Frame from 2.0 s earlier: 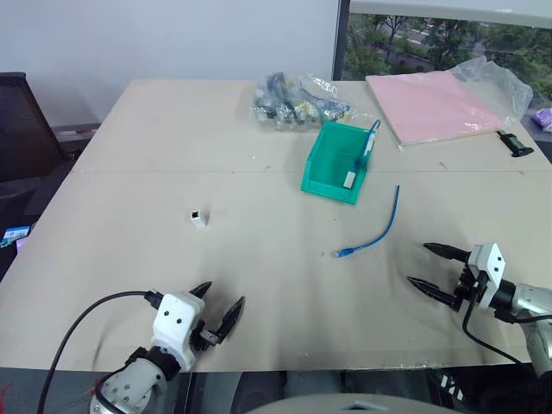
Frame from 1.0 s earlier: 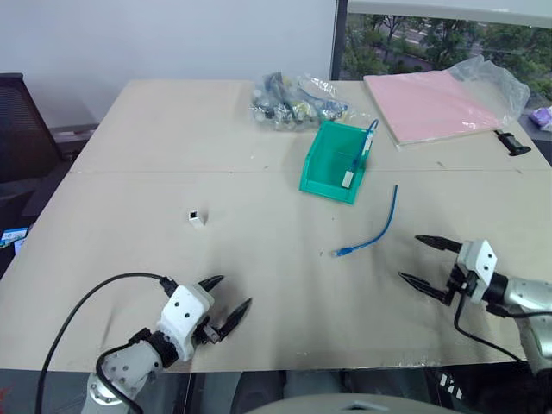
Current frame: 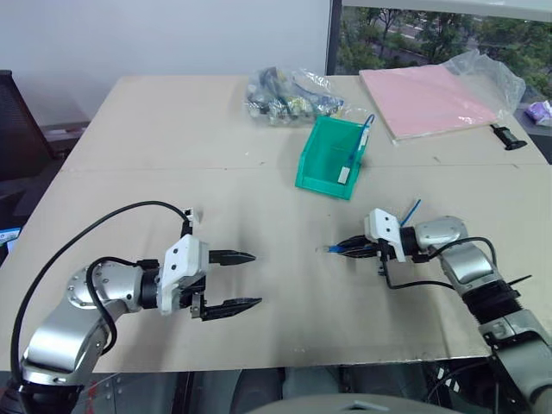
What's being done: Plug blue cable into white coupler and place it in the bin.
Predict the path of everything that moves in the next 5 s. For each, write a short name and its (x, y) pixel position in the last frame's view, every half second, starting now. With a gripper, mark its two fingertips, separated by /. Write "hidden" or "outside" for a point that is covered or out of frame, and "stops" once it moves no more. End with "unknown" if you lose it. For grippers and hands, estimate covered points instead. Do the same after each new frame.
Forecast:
blue network cable: (384, 237) (363, 232) (355, 230) (348, 224) (363, 201) (364, 187) (371, 180) (399, 159) (406, 152) (396, 154) (390, 160)
white coupler: (193, 216) hidden hidden hidden hidden hidden hidden hidden (197, 212) (197, 212) (222, 206)
left gripper: (256, 258)/(262, 299) (268, 249)/(272, 280) (284, 238)/(287, 257) (298, 231)/(300, 237) (322, 215)/(323, 218) (328, 205)/(329, 208) (327, 202)/(328, 204) (249, 167)/(275, 179) (191, 196)/(224, 201) (179, 206)/(210, 204) (214, 202)/(230, 201)
right gripper: (336, 245)/(336, 253) (337, 236)/(333, 254) (356, 231)/(347, 261) (372, 227)/(359, 267) (364, 244)/(352, 274) (339, 193)/(330, 207) (336, 190)/(333, 198) (369, 165)/(365, 171) (373, 158)/(369, 163) (363, 160)/(360, 165) (355, 169)/(351, 174)

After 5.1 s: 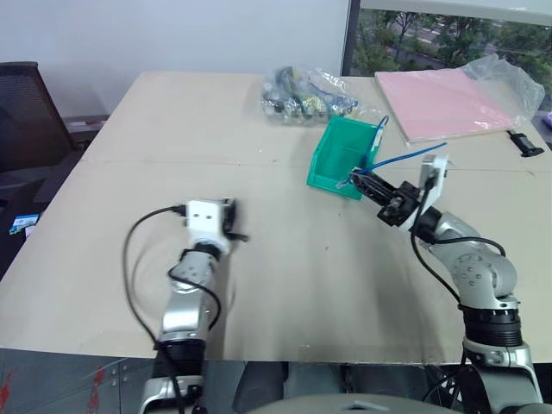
blue network cable: (389, 161) (385, 173) (388, 176) (394, 174) (396, 172) (394, 171) (397, 172) (400, 172) (388, 171) (376, 171) (353, 174)
white coupler: (227, 204) (326, 226) (325, 222) (289, 216) (269, 213) (272, 212) (276, 212) (281, 211) (287, 217) (292, 223) (307, 222)
left gripper: (221, 201)/(234, 200) (329, 221)/(338, 228) (327, 216)/(337, 222) (287, 210)/(300, 214) (261, 211)/(279, 223) (260, 212)/(279, 237) (276, 201)/(281, 232) (289, 204)/(293, 235) (299, 212)/(302, 232) (309, 220)/(311, 230) (322, 220)/(327, 231)
right gripper: (354, 171)/(349, 176) (337, 197)/(333, 203) (340, 199)/(336, 205) (346, 194)/(341, 201) (348, 192)/(343, 200) (346, 192)/(341, 199) (349, 191)/(344, 199) (350, 191)/(345, 198) (339, 193)/(335, 200) (329, 195)/(324, 201) (312, 205)/(308, 212)

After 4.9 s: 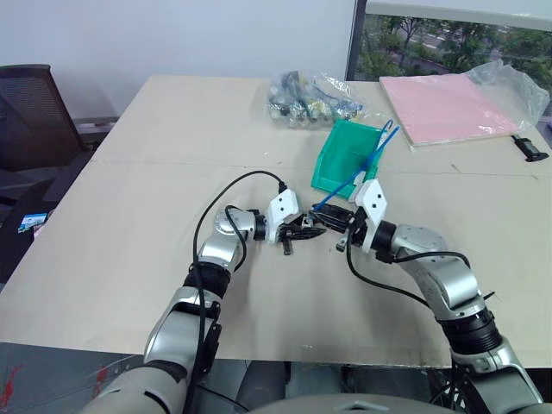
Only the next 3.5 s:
blue network cable: (354, 174) (348, 171) (349, 176) (345, 175) (341, 178) (342, 168) (355, 113) (352, 122)
white coupler: (307, 222) (308, 223) (307, 223) (307, 226) (308, 229) (310, 220) (323, 165) (323, 156)
left gripper: (322, 220)/(327, 230) (323, 222)/(327, 233) (322, 222)/(326, 233) (321, 222)/(326, 238) (321, 223)/(327, 245) (314, 215)/(326, 248) (293, 175)/(320, 199) (280, 165)/(313, 186)
right gripper: (313, 205)/(309, 212) (309, 204)/(305, 211) (311, 209)/(308, 216) (310, 210)/(308, 217) (310, 212)/(307, 219) (313, 202)/(310, 208) (330, 140)/(326, 146) (383, 92)/(356, 100)

